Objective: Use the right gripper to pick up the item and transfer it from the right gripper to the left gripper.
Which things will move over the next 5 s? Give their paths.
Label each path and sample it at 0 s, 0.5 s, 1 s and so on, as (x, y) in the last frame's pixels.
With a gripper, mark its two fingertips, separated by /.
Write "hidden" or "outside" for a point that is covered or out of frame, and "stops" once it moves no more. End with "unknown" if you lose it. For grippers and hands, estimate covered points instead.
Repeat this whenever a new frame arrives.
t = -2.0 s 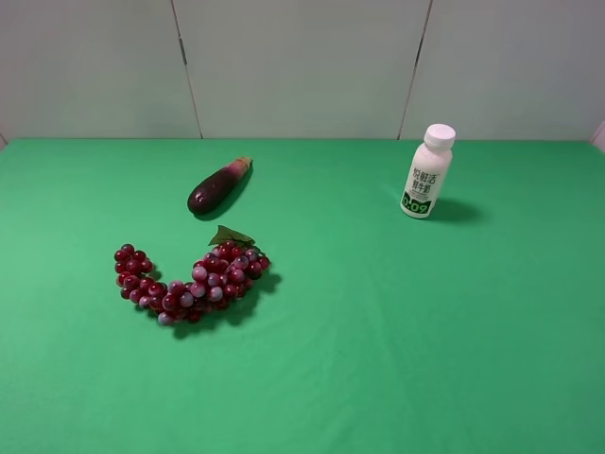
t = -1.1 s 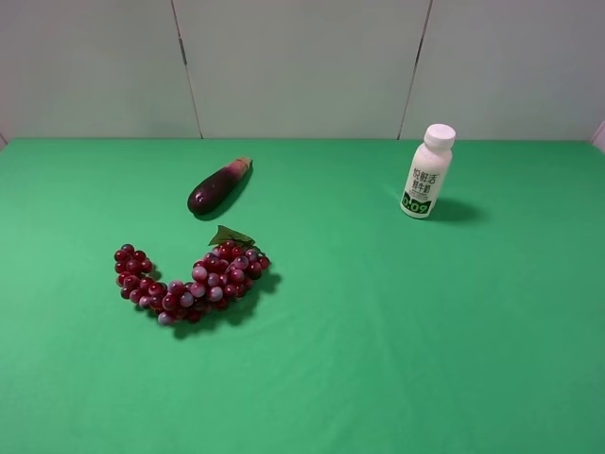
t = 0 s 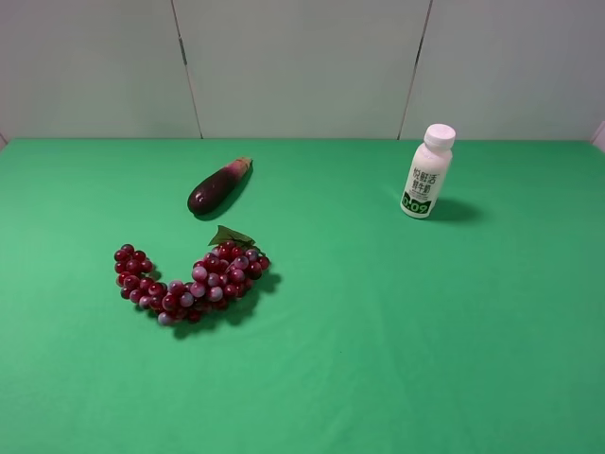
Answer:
right gripper: outside outside outside (507, 114)/(601, 103) (445, 108)/(523, 105) (413, 120)/(481, 120) (402, 143)/(465, 143) (397, 161)/(458, 160) (398, 170)/(460, 168) (408, 172)/(452, 170) (409, 172)/(451, 170)

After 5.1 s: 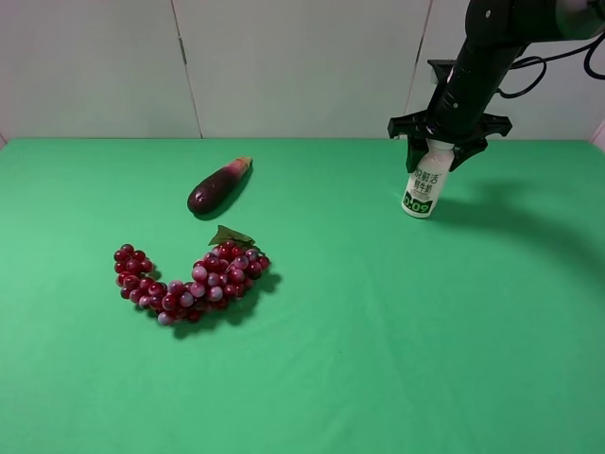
white milk bottle: (429, 171) (430, 169) (442, 137) (448, 143) (454, 149) (437, 139) (436, 143) (435, 144) (434, 138) stops
left gripper: outside outside outside outside outside outside outside outside (26, 226)/(0, 118) (102, 167)/(69, 57) (144, 118)/(123, 18)
right gripper: (409, 172)/(451, 170) (411, 169)/(452, 168) (419, 132)/(457, 134) (424, 127)/(449, 134) (428, 122)/(441, 135) (414, 113)/(426, 128) (412, 117)/(424, 132) (411, 118)/(424, 133) (410, 112)/(423, 127) stops

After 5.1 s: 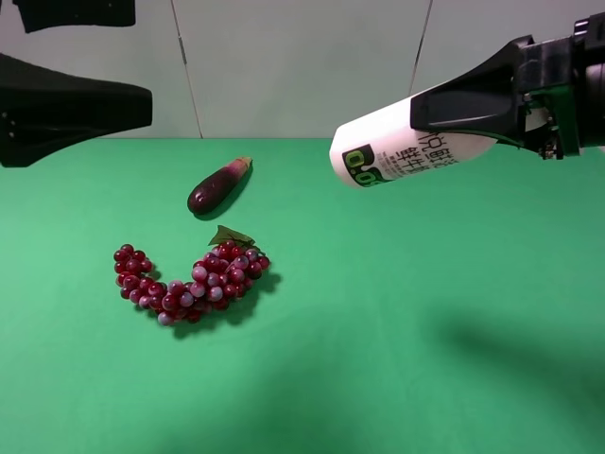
white milk bottle: (434, 138) (428, 101) (417, 89) (413, 92) (411, 95) (409, 96) (408, 97) (408, 97) (408, 95) (408, 92) (407, 89)
left gripper: (151, 108)/(134, 11) (219, 135)/(204, 27) (263, 135)/(242, 38) (319, 135)/(296, 43) (368, 140)/(343, 42) (381, 144)/(356, 45) (389, 147)/(363, 53) (406, 142)/(379, 53) (406, 140)/(384, 69) (406, 136)/(386, 77) (405, 136)/(384, 78)
right gripper: (410, 113)/(423, 128) (405, 72)/(418, 93) (394, 59)/(409, 83) (388, 63)/(404, 86) (386, 66)/(403, 88) (385, 68)/(401, 90) (384, 69)/(400, 91) (383, 70)/(400, 92) (384, 67)/(400, 89) (384, 65)/(401, 86) (386, 53)/(414, 79)

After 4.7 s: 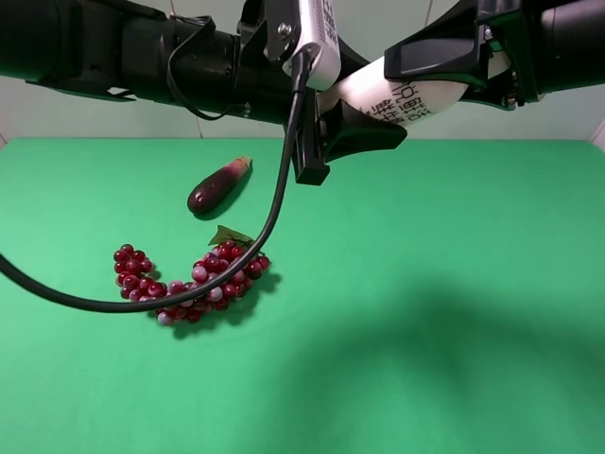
white milk bottle: (408, 92) (406, 88) (403, 84) (401, 80) (401, 80) (401, 80) (402, 80) (403, 79) (402, 80) (400, 81) (371, 81)
left gripper: (406, 136)/(386, 78) (405, 136)/(384, 78) (403, 135)/(381, 79) (401, 134)/(379, 80) (400, 134)/(379, 80) (400, 134)/(379, 80) (400, 134)/(379, 80) (400, 134)/(379, 80) (399, 134)/(379, 80) (398, 134)/(377, 80) (374, 126)/(344, 84)
right gripper: (384, 64)/(401, 86) (387, 46)/(422, 74) (391, 28)/(443, 62) (394, 10)/(464, 51) (500, 20)/(558, 58) outside outside outside outside outside outside

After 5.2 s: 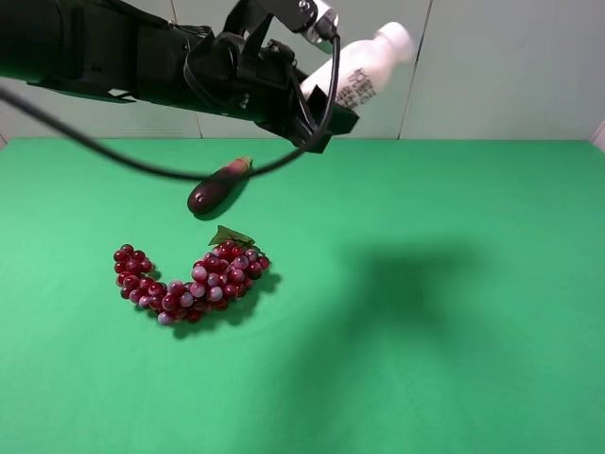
white milk bottle: (352, 80) (319, 83) (260, 100) (187, 122) (113, 143) (96, 200) (104, 205) (107, 208) (109, 211) stops
left gripper: (357, 121)/(321, 87) (330, 115)/(290, 86) (275, 126)/(233, 103) (207, 141)/(163, 126) (139, 157)/(92, 149) (125, 208)/(77, 203) (130, 210)/(85, 206) (134, 211)/(83, 207) (135, 212)/(76, 208) (137, 213)/(70, 208) (135, 166)/(61, 161)

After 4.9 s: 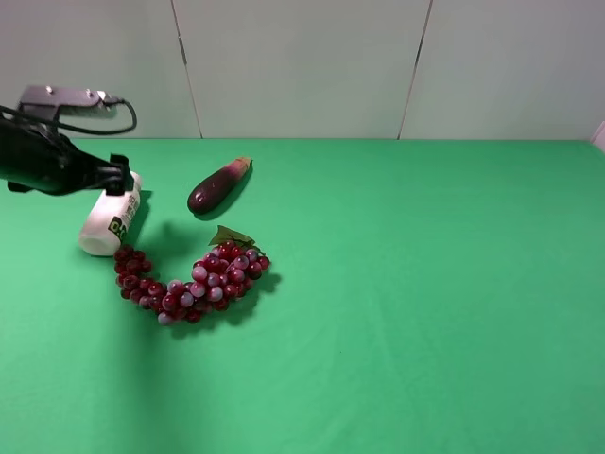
left gripper: (131, 183)/(60, 179) (156, 117)/(76, 108) (182, 122)/(102, 103) (121, 170)/(62, 115) (32, 232)/(0, 132) outside outside outside outside outside outside

